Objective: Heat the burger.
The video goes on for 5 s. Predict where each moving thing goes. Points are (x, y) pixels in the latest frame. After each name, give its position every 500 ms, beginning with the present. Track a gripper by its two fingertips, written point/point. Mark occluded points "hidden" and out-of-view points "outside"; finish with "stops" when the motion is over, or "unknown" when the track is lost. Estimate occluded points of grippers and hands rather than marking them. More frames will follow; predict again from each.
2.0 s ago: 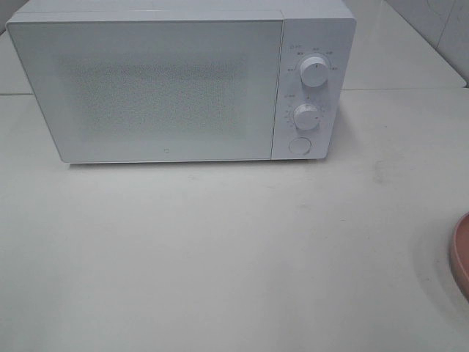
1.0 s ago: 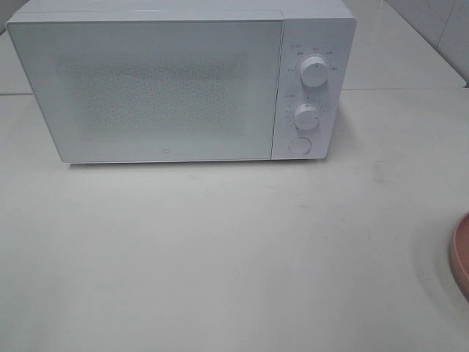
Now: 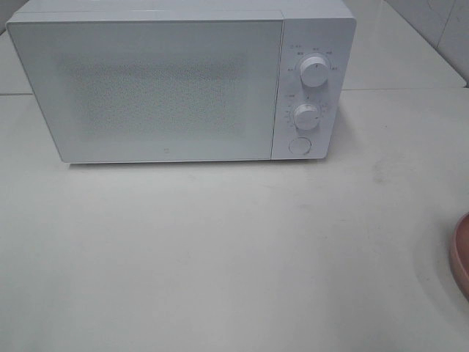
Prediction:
black robot gripper: outside (449, 89)/(454, 89) (428, 98)/(434, 98) (389, 118)/(395, 118) (352, 141)/(358, 141) (320, 153)/(326, 153) (310, 149)/(315, 150) (318, 144)/(322, 146) (327, 149)/(329, 153) (335, 154)/(336, 159) (325, 154)/(325, 159)

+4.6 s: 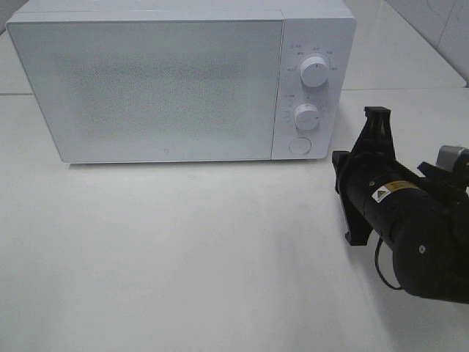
white microwave door: (155, 91) (155, 91) (155, 91) (155, 91) (155, 91) (155, 91) (154, 96) (139, 125) (109, 155) (103, 159) (101, 161)
black robot gripper: (337, 155)/(337, 161) (322, 153)/(322, 159) (306, 151)/(306, 157) (304, 147)/(304, 153) (304, 143)/(304, 148) (300, 144)/(300, 149) (298, 143)/(298, 148) (297, 142)/(297, 147) (297, 142)/(297, 147) (297, 142)/(297, 147) (294, 146)/(294, 151)

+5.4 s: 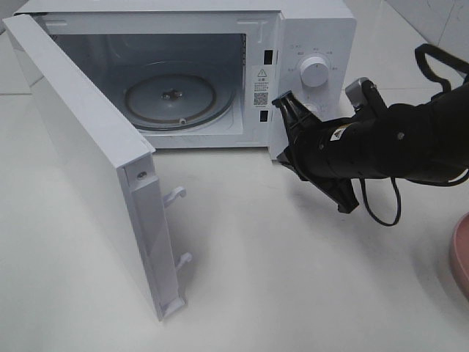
black robot gripper: (280, 155)/(282, 160) (284, 183)/(287, 187) (313, 223)/(318, 222) (371, 247)/(395, 236) (407, 260)/(457, 244) (427, 275)/(468, 259) (428, 285)/(468, 270) (425, 295)/(468, 279) (450, 290)/(467, 282) (459, 287)/(467, 282) (466, 290)/(468, 285)

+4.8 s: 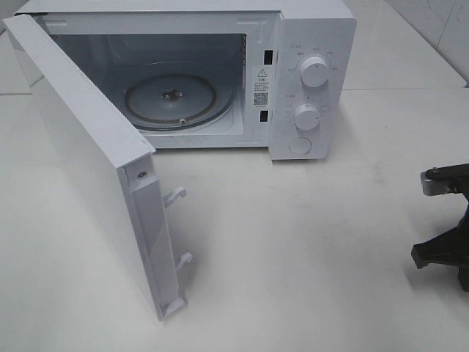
pink plate: hidden hidden hidden hidden hidden (457, 223) (422, 221) (394, 215) (359, 210) (324, 203) (294, 190)
burger: hidden hidden hidden hidden hidden hidden (421, 189) (388, 184) (345, 183) (300, 176) (267, 163)
black robot gripper: (465, 290)/(468, 285) (468, 290)/(468, 285) (468, 282)/(468, 278) (462, 274)/(463, 269) (455, 265)/(458, 261) (442, 262)/(445, 257) (419, 263)/(422, 258) (402, 258)/(404, 252) (379, 251)/(382, 245) (355, 239)/(357, 233) (336, 221)/(338, 216)

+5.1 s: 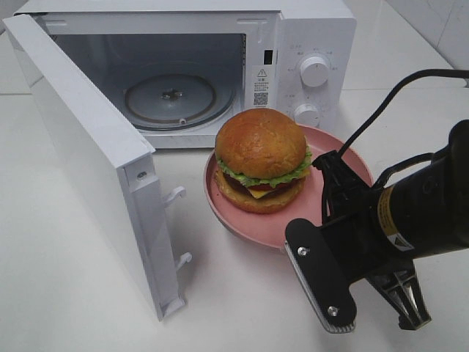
pink plate: (289, 188) (283, 202) (266, 183) (250, 161) (229, 150) (205, 140) (187, 128) (173, 108) (174, 96) (175, 91) (174, 90)
burger: (262, 161) (255, 180) (243, 158) (229, 136) (209, 128) (186, 120) (167, 111) (155, 86) (157, 74) (157, 69) (156, 68)
black robot gripper: (332, 218)/(335, 212) (335, 227)/(338, 221) (320, 205)/(322, 199) (301, 183)/(304, 177) (273, 171)/(276, 165) (242, 158)/(245, 152) (219, 146)/(222, 140) (201, 126)/(204, 120) (194, 115)/(197, 109) (189, 110)/(191, 104) (186, 113)/(188, 102)

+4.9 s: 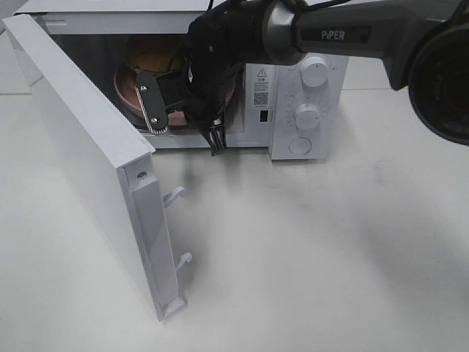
black robot gripper: (186, 111)/(188, 103) (186, 120)/(189, 96) (185, 129)/(189, 88) (187, 137)/(191, 82) (198, 145)/(203, 82) (224, 158)/(230, 89) (253, 173)/(261, 97) (305, 191)/(341, 183) (378, 204)/(424, 206) (431, 245)/(454, 245) (468, 282)/(468, 282)

